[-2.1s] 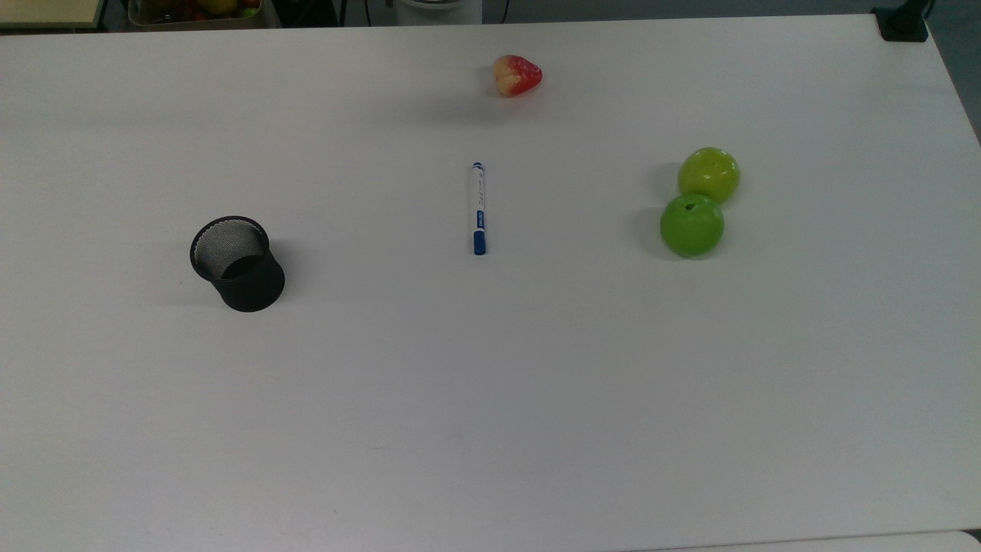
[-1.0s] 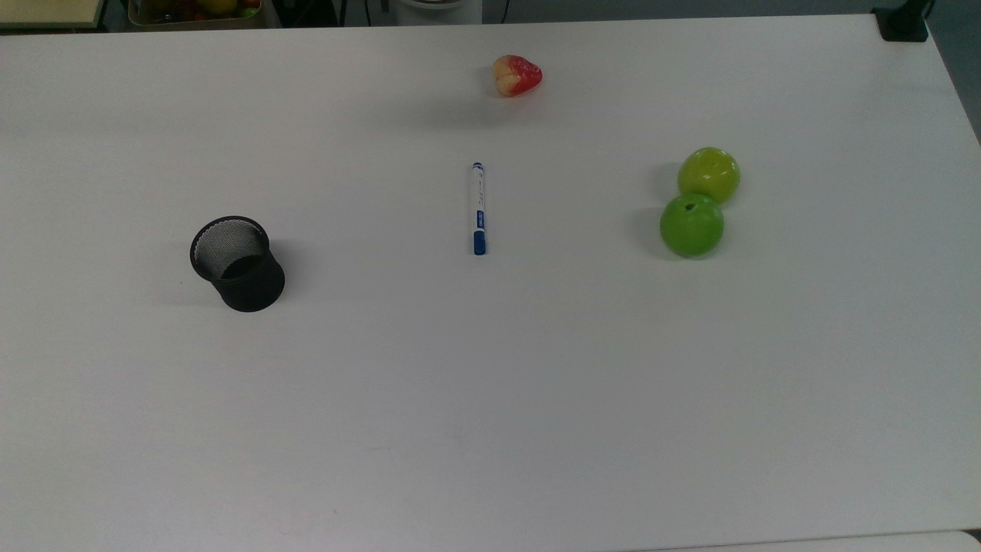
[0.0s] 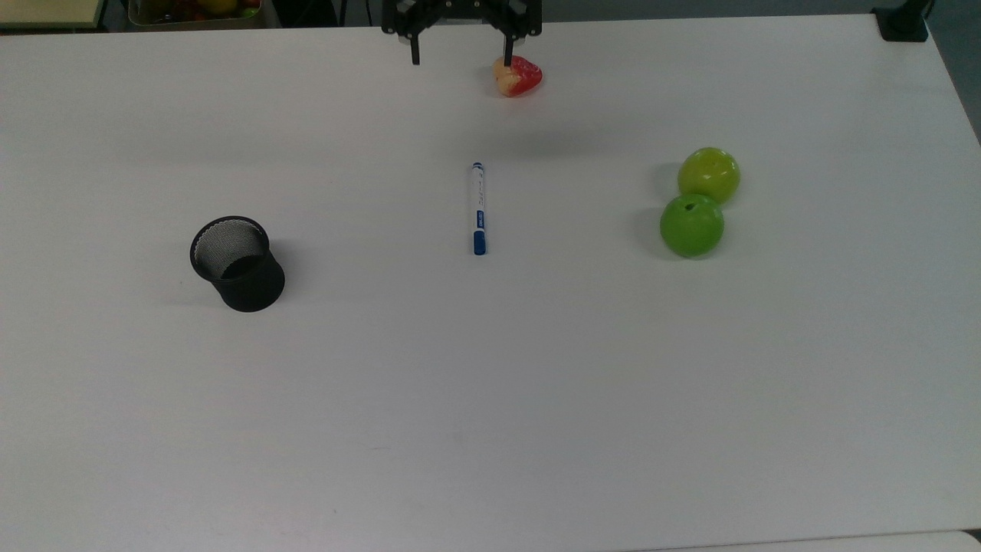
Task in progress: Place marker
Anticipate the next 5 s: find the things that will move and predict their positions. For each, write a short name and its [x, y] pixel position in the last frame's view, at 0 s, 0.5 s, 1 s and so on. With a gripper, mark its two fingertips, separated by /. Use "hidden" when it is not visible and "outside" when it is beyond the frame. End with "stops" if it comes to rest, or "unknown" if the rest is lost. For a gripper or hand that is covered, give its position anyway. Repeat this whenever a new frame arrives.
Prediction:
blue and white marker: [478, 209] [478, 209] [478, 209] [478, 209] [478, 209] [471, 209] [472, 210] [467, 195] [449, 141] [409, 69] [331, 70]
black two-finger gripper: [415, 63]/[507, 64] [431, 134]/[512, 133] [437, 185]/[511, 184] [437, 213]/[505, 213] [442, 229]/[496, 229] [457, 232]/[483, 232] [462, 233]/[479, 233] [458, 218]/[473, 218] [438, 162]/[456, 164] [397, 90]/[417, 93] [317, 87]/[338, 90]

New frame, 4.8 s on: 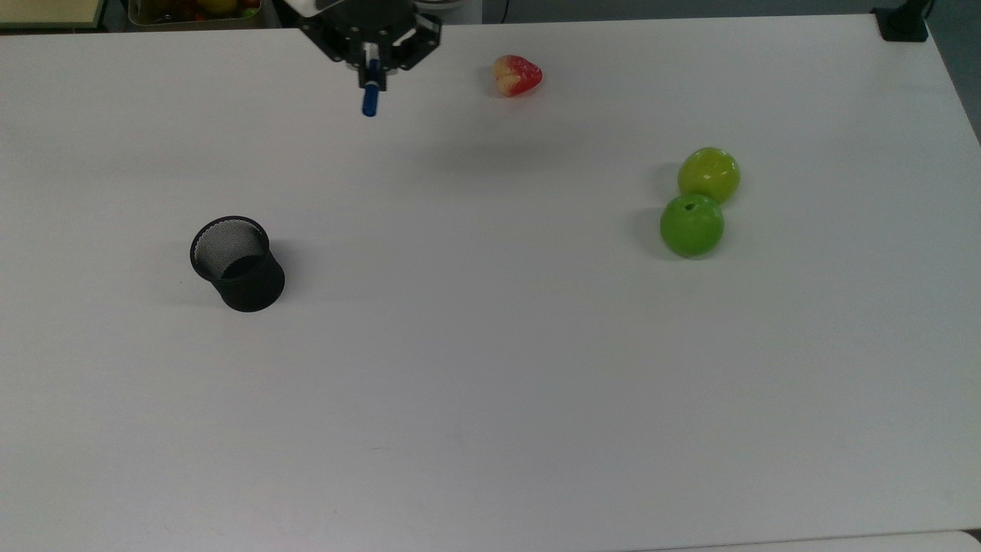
blue and white marker: [374, 67] [254, 73] [197, 124] [175, 206] [183, 241] [200, 258] [216, 262] [228, 267] stops
black two-finger gripper: [362, 87]/[383, 90] [239, 86]/[258, 90] [178, 138]/[198, 141] [153, 222]/[172, 226] [159, 258]/[178, 263] [177, 276]/[194, 281] [195, 281]/[211, 285] [192, 280]/[223, 285] [168, 267]/[247, 282] [171, 268]/[261, 283] [241, 229]/[336, 239]

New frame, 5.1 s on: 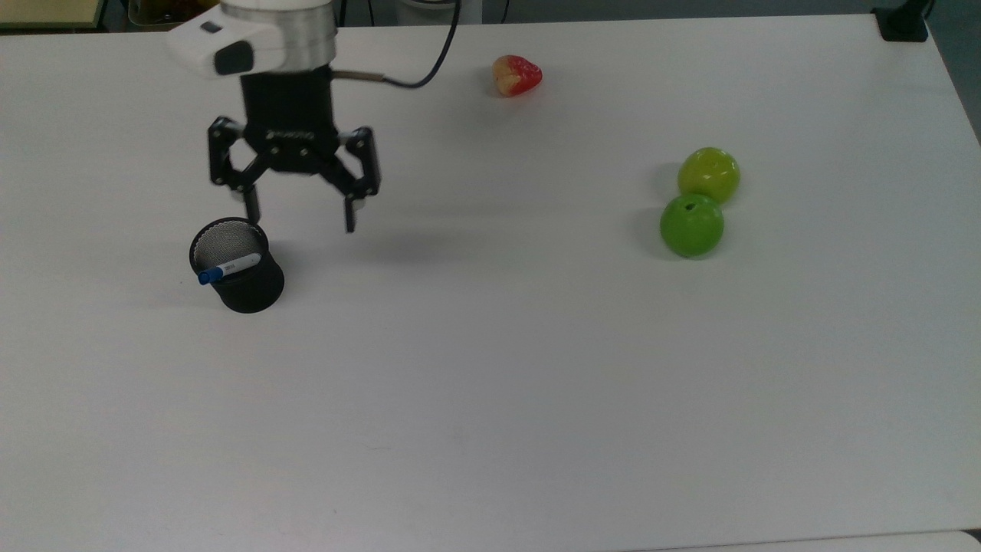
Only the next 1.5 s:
black two-finger gripper: [253, 222]/[350, 232] [318, 108]/[413, 110] [354, 44]/[448, 43] outside

